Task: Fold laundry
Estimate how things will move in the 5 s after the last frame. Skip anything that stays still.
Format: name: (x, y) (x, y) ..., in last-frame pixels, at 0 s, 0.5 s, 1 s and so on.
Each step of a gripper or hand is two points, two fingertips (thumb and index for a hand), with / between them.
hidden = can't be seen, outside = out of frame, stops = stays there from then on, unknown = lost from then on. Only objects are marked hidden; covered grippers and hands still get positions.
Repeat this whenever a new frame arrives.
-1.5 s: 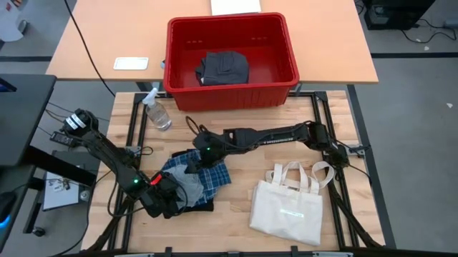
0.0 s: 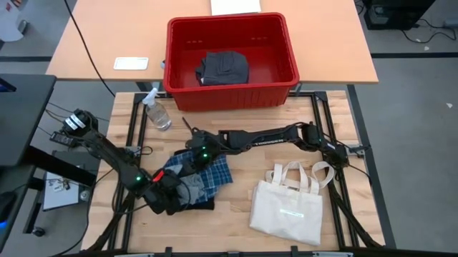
light grey garment: (183, 185) (184, 181) (185, 177) (186, 174) (187, 173) (189, 173) (189, 171) (187, 155) (187, 113) (197, 62) (212, 36)
robot's left gripper: (180, 189)/(182, 195) (180, 189)/(183, 194) (181, 186)/(183, 192) (181, 172)/(184, 178) (182, 171)/(185, 176) (182, 170)/(185, 176) (180, 176)/(182, 183) (178, 163)/(179, 170) (176, 159)/(177, 166) (175, 155)/(177, 162) (175, 151)/(178, 158)
robot's right gripper: (177, 177)/(187, 174) (177, 165)/(188, 163) (176, 160)/(188, 157) (181, 172)/(193, 168) (189, 174)/(201, 169) (189, 176)/(197, 173) (192, 173)/(194, 172) (190, 155)/(191, 154) (194, 110)/(195, 111) (206, 57)/(205, 58) (224, 29)/(224, 31)

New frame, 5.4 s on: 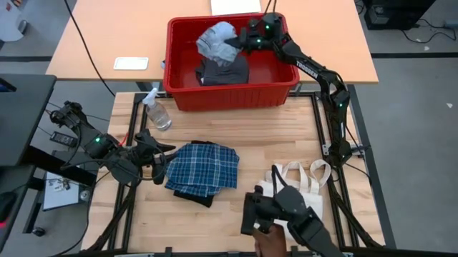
light grey garment: (218, 43) (224, 46) (223, 44) (220, 39) (220, 43) (224, 56) (228, 68) (229, 68) (230, 68) stops
operator's hand: (253, 231)/(272, 223) (255, 226)/(275, 219) (250, 227)/(270, 222) (243, 230)/(264, 227) (241, 231)/(262, 229) (244, 230)/(264, 228) (246, 230)/(266, 228) (243, 232)/(267, 228) (246, 231)/(270, 228) (255, 233)/(279, 231) outside
robot's right gripper: (226, 40)/(226, 41) (230, 43)/(231, 44) (227, 39)/(229, 41) (221, 41)/(223, 42) (225, 33)/(226, 34) (226, 44)/(228, 45) (231, 68)/(234, 70) (228, 65)/(236, 70) (232, 60)/(243, 64) (240, 46)/(252, 47) (236, 39)/(246, 39)

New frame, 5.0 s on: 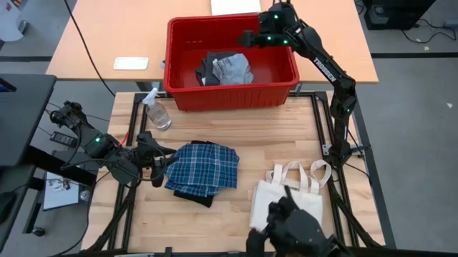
robot's left gripper: (177, 151)/(179, 158) (177, 151)/(179, 158) (176, 151)/(179, 158) (176, 150)/(178, 157) (181, 157)/(184, 163) (199, 174)/(200, 181) (207, 171)/(206, 179) (196, 178)/(196, 180) (189, 179)/(190, 180) (188, 174)/(189, 175) (188, 173)/(189, 175)
robot's right gripper: (236, 39)/(246, 39) (215, 69)/(222, 66) (211, 100)/(218, 95) (215, 128)/(220, 118) (213, 157)/(219, 148) (213, 162)/(221, 154) (236, 146)/(244, 138) (231, 156)/(238, 151) (223, 154)/(231, 151) (204, 163)/(208, 164) (204, 165)/(213, 166)

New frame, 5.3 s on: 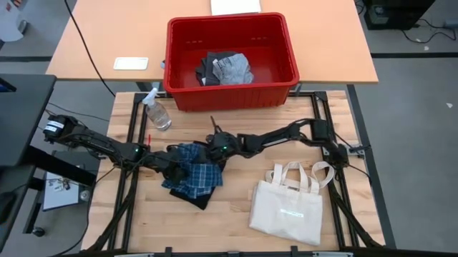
blue plaid shorts: (193, 171) (194, 171) (198, 160) (204, 131) (212, 84) (225, 43) (230, 42) (226, 56) (223, 65) stops
operator's hand: outside outside outside outside outside (262, 241)/(279, 231) (259, 233)/(278, 225) (255, 220)/(275, 216) (247, 215)/(267, 212) (233, 221)/(252, 217) (233, 219)/(251, 216)
robot's left gripper: (188, 173)/(189, 174) (190, 174)/(190, 175) (193, 171)/(193, 172) (190, 157)/(190, 158) (191, 151)/(191, 151) (188, 142)/(188, 143) (189, 147)/(189, 148) (189, 149)/(189, 150) (189, 150)/(189, 150) (189, 150)/(189, 151) (189, 157)/(189, 157)
robot's right gripper: (189, 162)/(198, 164) (194, 164)/(195, 164) (195, 151)/(196, 151) (206, 132)/(206, 132) (219, 77)/(219, 78) (239, 31)/(239, 32) (227, 43)/(227, 44) (229, 60)/(231, 62) (238, 48)/(245, 54) (223, 27)/(230, 25) (228, 67)/(236, 63)

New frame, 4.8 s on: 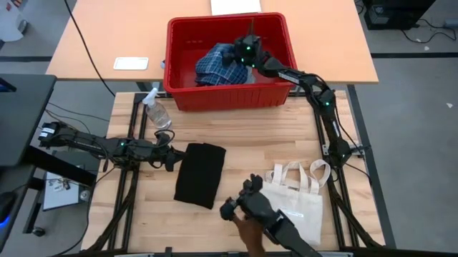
operator's hand: (233, 217)/(251, 213) (233, 222)/(250, 219) (232, 227)/(249, 224) (234, 221)/(252, 221) outside outside outside outside outside outside outside
robot's left gripper: (189, 155)/(189, 155) (189, 159)/(189, 160) (189, 160)/(189, 160) (188, 160)/(189, 160) (187, 166)/(187, 166) (178, 165)/(179, 166) (180, 143)/(181, 144) (181, 146)/(182, 147) (187, 143)/(187, 145) (178, 144)/(179, 146) (174, 148)/(174, 149)
robot's right gripper: (220, 49)/(228, 46) (228, 54)/(237, 50) (213, 63)/(220, 56) (219, 57)/(227, 51) (208, 49)/(213, 41) (212, 129)/(215, 124) (213, 145)/(216, 138) (222, 159)/(225, 152) (224, 171)/(227, 165) (240, 142)/(244, 132) (260, 142)/(265, 134)

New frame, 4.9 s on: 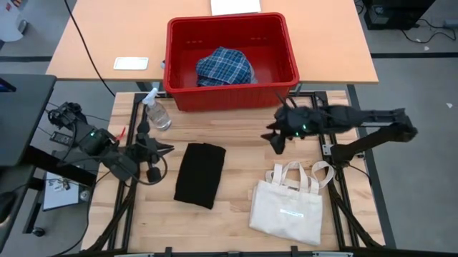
folded black garment: (200, 176) (200, 176) (200, 176) (200, 176) (200, 176) (200, 176) (200, 177) (200, 177) (200, 177) (206, 176) (213, 145)
robot's left gripper: (174, 146)/(175, 148) (178, 175)/(179, 176) (184, 177)/(184, 179) (186, 168)/(187, 177) (192, 170)/(193, 181) (190, 173)/(191, 182) (194, 176)/(195, 185) (195, 176)/(196, 184) (195, 176)/(197, 185) (191, 172)/(192, 181) (182, 144)/(185, 154)
robot's right gripper: (261, 137)/(266, 128) (247, 162)/(250, 157) (226, 175)/(231, 173) (221, 179)/(231, 178) (210, 176)/(220, 177) (211, 175)/(224, 177) (208, 169)/(221, 171) (204, 175)/(215, 178) (199, 175)/(209, 178) (208, 175)/(210, 175) (217, 143)/(218, 142)

